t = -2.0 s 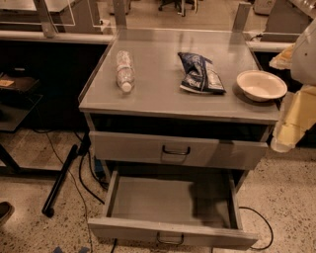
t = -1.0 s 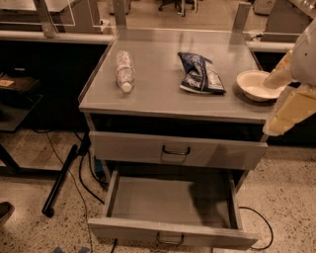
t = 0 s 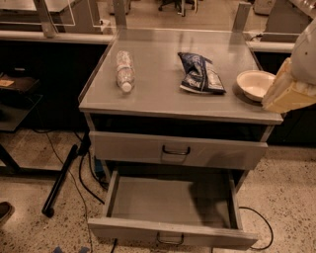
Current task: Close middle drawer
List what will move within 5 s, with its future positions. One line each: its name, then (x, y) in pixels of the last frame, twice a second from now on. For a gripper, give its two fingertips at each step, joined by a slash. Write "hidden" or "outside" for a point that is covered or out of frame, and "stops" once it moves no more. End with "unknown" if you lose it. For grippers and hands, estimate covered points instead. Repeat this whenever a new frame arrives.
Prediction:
robot gripper: (263, 103)/(265, 108) (264, 100)/(265, 105) (273, 141)/(276, 147) (272, 164)/(274, 169) (265, 184)/(268, 190) (250, 207)/(252, 212) (243, 219)/(246, 224) (235, 231)/(238, 236) (223, 242)/(226, 247) (220, 250)/(223, 251) (218, 251)/(221, 251)

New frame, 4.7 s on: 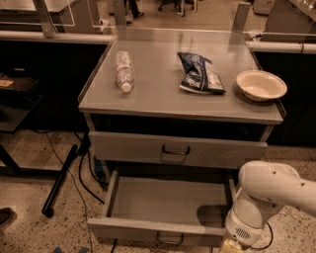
robot gripper: (219, 251)/(222, 251) (218, 251)/(221, 251) (216, 251)/(219, 251) (214, 251)/(217, 251) (212, 248)/(215, 251) (212, 239)/(215, 244) (211, 231)/(215, 236) (210, 227)/(214, 232) (215, 233)/(219, 238) (219, 239)/(223, 244) (216, 240)/(219, 245)

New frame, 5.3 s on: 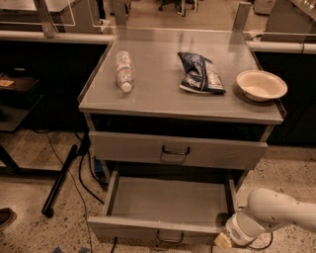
grey drawer with black handle: (172, 206) (173, 200) (173, 196) (173, 194) (173, 194) (173, 193) (173, 183) stops
robot gripper: (215, 241)/(218, 246) (212, 232)/(216, 237) (207, 225)/(210, 231) (202, 222)/(206, 227) (202, 222)/(206, 227) (199, 226)/(202, 232) (192, 236)/(195, 240) (193, 234)/(196, 239) (196, 229)/(199, 234) (199, 219)/(203, 224) (198, 211)/(202, 216)

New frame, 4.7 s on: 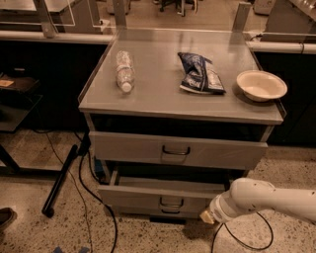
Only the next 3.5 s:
grey drawer with black handle: (173, 182) (173, 182) (173, 181) (173, 178) (173, 177) (173, 177) (174, 174) (174, 170)
robot gripper: (200, 215)/(204, 220) (198, 209)/(201, 214) (195, 203)/(198, 208) (194, 200)/(198, 205) (194, 199)/(197, 204) (194, 199)/(197, 204) (187, 206)/(190, 210) (181, 212)/(184, 217)

